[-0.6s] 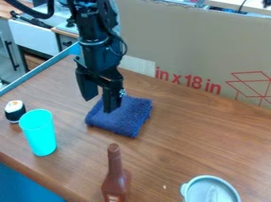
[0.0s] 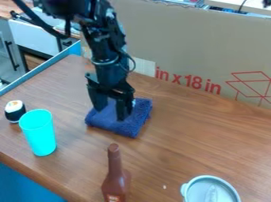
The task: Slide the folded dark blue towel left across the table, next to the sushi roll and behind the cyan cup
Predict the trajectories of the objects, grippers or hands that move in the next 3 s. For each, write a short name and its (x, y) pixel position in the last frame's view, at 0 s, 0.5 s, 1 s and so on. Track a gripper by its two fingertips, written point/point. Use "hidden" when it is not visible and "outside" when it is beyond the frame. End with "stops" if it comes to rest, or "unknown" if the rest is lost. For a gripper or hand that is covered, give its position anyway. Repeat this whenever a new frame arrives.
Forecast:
folded dark blue towel: (119, 114) (119, 112) (117, 105) (100, 95) (79, 90) (67, 93) (61, 98)
black robot gripper: (101, 109)/(122, 119) (103, 110)/(125, 119) (102, 102)/(123, 111) (87, 92)/(105, 100) (65, 88)/(84, 95) (52, 88)/(71, 96) (46, 85)/(64, 92)

